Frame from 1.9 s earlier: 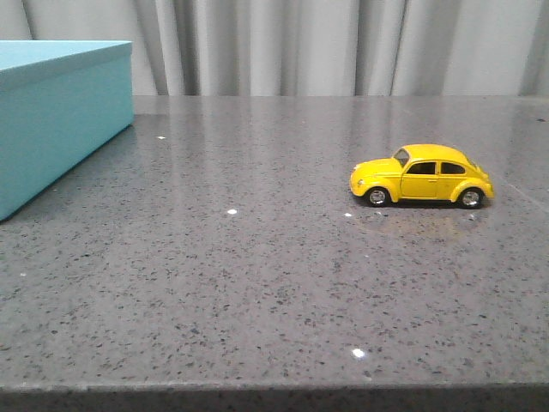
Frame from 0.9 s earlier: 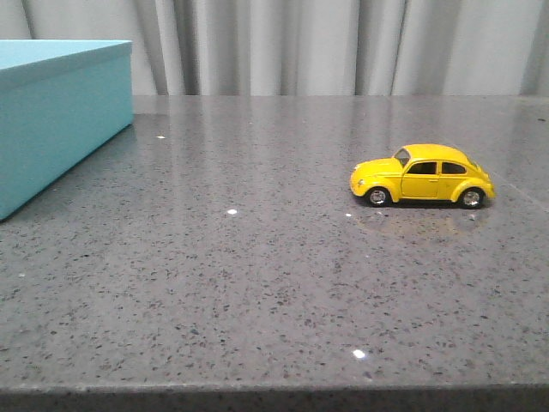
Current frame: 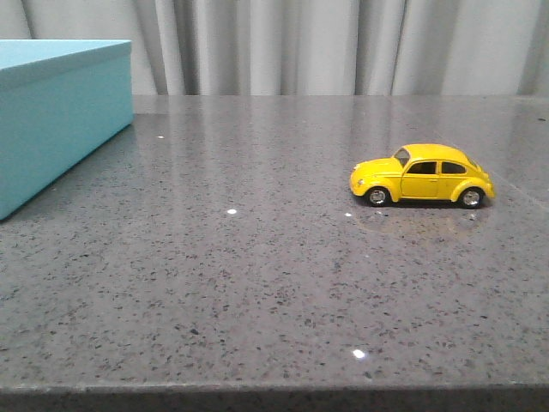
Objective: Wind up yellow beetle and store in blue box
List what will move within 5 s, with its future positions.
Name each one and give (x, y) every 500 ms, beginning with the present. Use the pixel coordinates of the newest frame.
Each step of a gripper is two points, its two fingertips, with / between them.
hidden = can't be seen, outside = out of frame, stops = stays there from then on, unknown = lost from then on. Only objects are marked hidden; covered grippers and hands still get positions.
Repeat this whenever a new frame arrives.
yellow toy beetle car: (422, 176) (422, 176) (422, 176) (422, 176) (422, 176) (421, 176) (419, 176) (472, 176) (523, 177) (483, 177) (332, 172)
robot's right gripper: outside outside outside (426, 37)/(484, 54) (367, 116)/(435, 127) (370, 143)/(439, 152) (368, 151)/(436, 160) (409, 155)/(479, 155) (483, 149)/outside (520, 91)/outside outside

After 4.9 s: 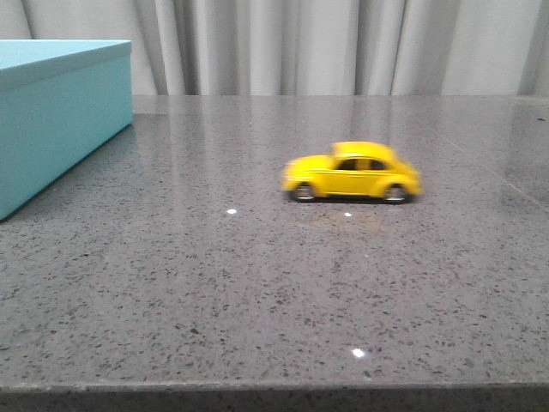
yellow toy beetle car: (352, 173) (254, 170) (157, 168) (118, 167) (118, 167) (118, 167) (120, 167) (135, 95) (149, 9) hidden hidden
robot's left gripper: outside outside outside (110, 7)/(124, 32) (133, 102)/(137, 129) (140, 144)/(143, 171) (139, 151)/(140, 166) (157, 73)/(161, 85) outside outside outside

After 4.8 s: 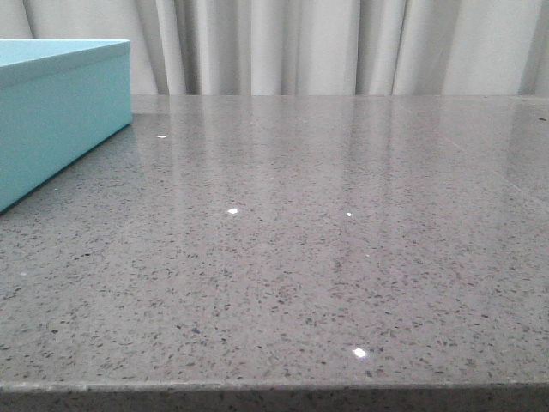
robot's left gripper: outside outside outside outside/(2, 118) outside outside outside outside outside outside outside

